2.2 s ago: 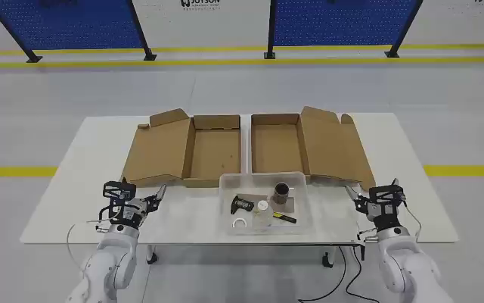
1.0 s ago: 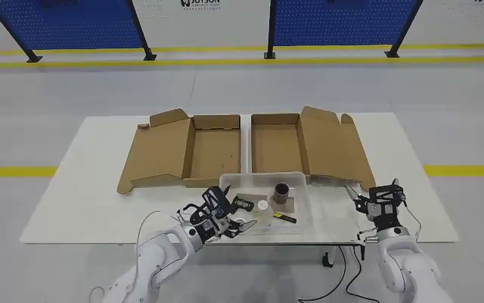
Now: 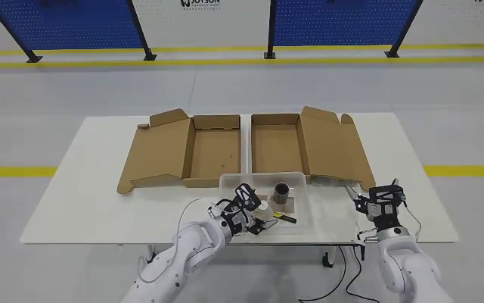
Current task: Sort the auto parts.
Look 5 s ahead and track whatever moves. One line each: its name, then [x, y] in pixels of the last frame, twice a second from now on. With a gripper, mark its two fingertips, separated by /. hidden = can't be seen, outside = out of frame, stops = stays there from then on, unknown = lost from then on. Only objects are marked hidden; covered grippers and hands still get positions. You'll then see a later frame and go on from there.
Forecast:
clear plastic bottle with white cap: [262, 215] [264, 213] [273, 209] [282, 206] [290, 203] stops
robot's left gripper: [251, 189]/[277, 224] [259, 195]/[277, 218] [260, 193]/[281, 222] [268, 198]/[280, 214] [269, 192]/[277, 203] [256, 180]/[283, 219] [267, 179]/[295, 214] [276, 184]/[302, 214] [284, 190]/[306, 215] [289, 189]/[303, 205] [288, 188]/[302, 203]

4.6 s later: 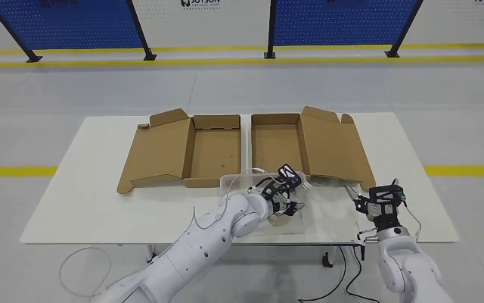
clear plastic bin: [263, 203] [266, 204] [269, 206] [273, 208] stops
robot's left gripper: [289, 189]/[303, 205] [289, 188]/[302, 204] [295, 188]/[305, 201] [286, 177]/[314, 207] [285, 178]/[315, 209] [280, 191]/[315, 210] [284, 200]/[307, 210] [280, 199]/[311, 212] [284, 200]/[307, 210] [286, 200]/[305, 208] [288, 195]/[306, 205]

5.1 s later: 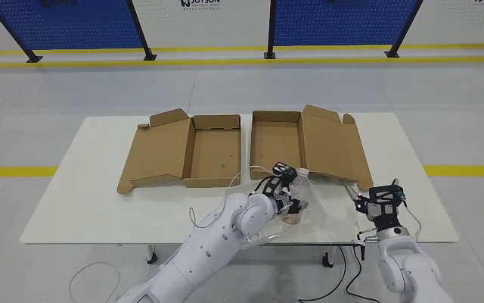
clear plastic bottle with white cap: [296, 197] [299, 184] [272, 168] [226, 150] [218, 149] [212, 148] [207, 147] [201, 151] [199, 159] stops
robot's left gripper: [288, 194]/[307, 204] [289, 177]/[308, 192] [264, 161]/[286, 174] [215, 148]/[237, 155] [210, 147]/[232, 154] [208, 145]/[229, 150] [198, 147]/[218, 150] [185, 147]/[212, 150] [180, 144]/[218, 148] [185, 134]/[230, 144] [227, 146]/[264, 174]

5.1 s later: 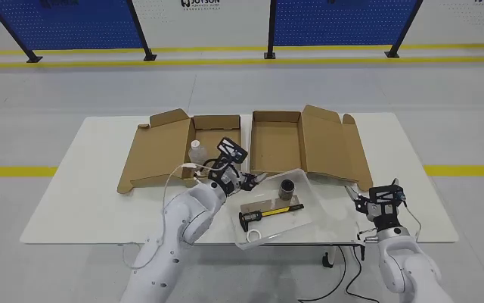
robot's left gripper: [232, 148]/[268, 176] [257, 163]/[292, 187] [258, 174]/[297, 184] [258, 175]/[296, 185] [261, 184]/[300, 185] [265, 184]/[293, 182] [268, 185]/[289, 184] [272, 189]/[288, 188] [270, 195]/[285, 195] [272, 197]/[286, 198] [282, 197]/[283, 197]

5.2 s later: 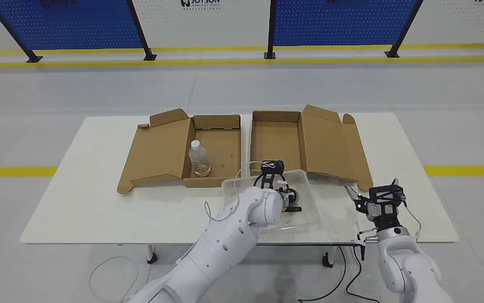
dark metal cylinder: [290, 196] [292, 192] [286, 193] [270, 180] [252, 163] [238, 159] [231, 157] stops
robot's left gripper: [284, 194]/[285, 194] [284, 190]/[285, 190] [278, 191]/[279, 191] [265, 181]/[266, 181] [244, 163]/[245, 163] [229, 158]/[230, 157] [225, 158]/[226, 158] [225, 160]/[225, 160] [225, 160]/[228, 159] [216, 160]/[241, 151] [212, 152]/[250, 142]

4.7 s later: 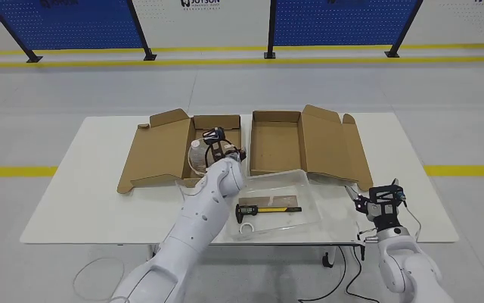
robot's left gripper: [213, 159]/[246, 148] [206, 151]/[248, 145] [166, 168]/[215, 161] [133, 189]/[184, 175] stops
robot's right gripper: [346, 186]/[395, 180] [346, 186]/[395, 180] [346, 186]/[395, 180] [346, 186]/[395, 180] [345, 185]/[394, 179] [315, 185]/[354, 158] [290, 211]/[308, 169] [280, 195]/[298, 158] [279, 193]/[297, 156] [270, 201]/[280, 158] [258, 209]/[267, 167]

